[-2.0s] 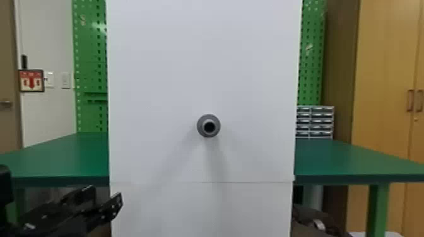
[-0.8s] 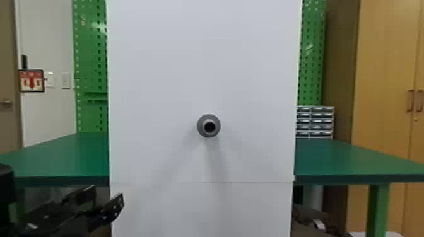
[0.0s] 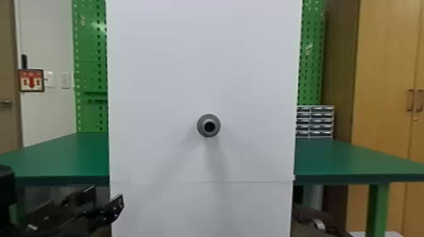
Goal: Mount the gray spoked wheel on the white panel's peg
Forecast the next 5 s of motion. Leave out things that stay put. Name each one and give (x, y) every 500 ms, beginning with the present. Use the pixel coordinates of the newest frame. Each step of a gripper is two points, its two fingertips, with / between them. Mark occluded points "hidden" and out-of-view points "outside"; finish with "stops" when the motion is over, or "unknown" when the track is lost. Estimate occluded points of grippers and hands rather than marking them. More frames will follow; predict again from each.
gray spoked wheel: hidden (215, 236) (213, 236) (203, 183) (211, 150) (211, 132) (214, 131) (206, 127) (205, 124) (207, 125) (210, 125)
robot's left gripper: (99, 185)/(124, 192) (99, 186)/(124, 192) (100, 185)/(125, 192) (105, 185)/(130, 192) (109, 184)/(133, 191) (113, 183)/(138, 190) (114, 182)/(139, 190) (117, 182)/(142, 190) stops
robot's right gripper: outside outside (267, 223)/(272, 223) (258, 171)/(263, 170) (266, 138)/(271, 138) (265, 123)/(269, 123) (265, 124)/(270, 124) (258, 120)/(262, 120) (257, 119)/(262, 119) (260, 119)/(264, 119) (261, 119)/(265, 119)

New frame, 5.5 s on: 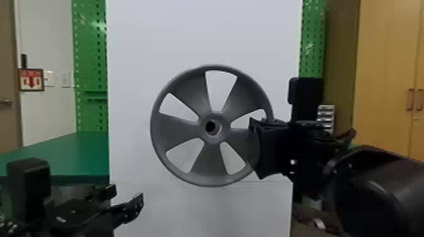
robot's left gripper: (119, 183)/(143, 191) (120, 183)/(144, 191) (121, 183)/(145, 191) (122, 183)/(146, 191) (124, 182)/(148, 191) (124, 182)/(148, 190) (126, 182)/(150, 190) (128, 182)/(151, 191) stops
robot's right gripper: (264, 120)/(268, 120) (268, 119)/(272, 120) (264, 121)/(269, 121) (260, 122)/(264, 122) (258, 121)/(262, 121) (257, 121)/(261, 121) (253, 120)/(256, 120) (253, 119)/(257, 119) (253, 123)/(257, 123) (254, 124)/(257, 124) (258, 127)/(262, 128)

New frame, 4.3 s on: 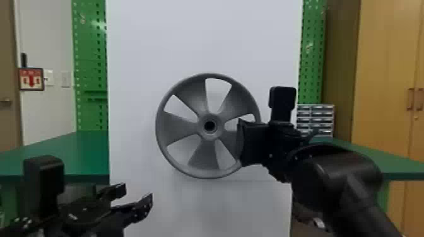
robot's left gripper: (129, 182)/(153, 191) (130, 182)/(153, 191) (130, 182)/(153, 191) (129, 183)/(153, 192) (130, 183)/(154, 192) (130, 184)/(154, 193) (130, 183)/(153, 192) (128, 185)/(152, 193) (123, 185)/(147, 193) (117, 183)/(142, 191) (115, 182)/(139, 190)
robot's right gripper: (253, 124)/(257, 124) (256, 124)/(259, 125) (259, 129)/(262, 129) (252, 128)/(271, 130) (244, 129)/(278, 131) (242, 129)/(276, 131) (236, 127)/(270, 129) (234, 129)/(271, 133) (237, 152)/(275, 155) (239, 189)/(278, 192) outside

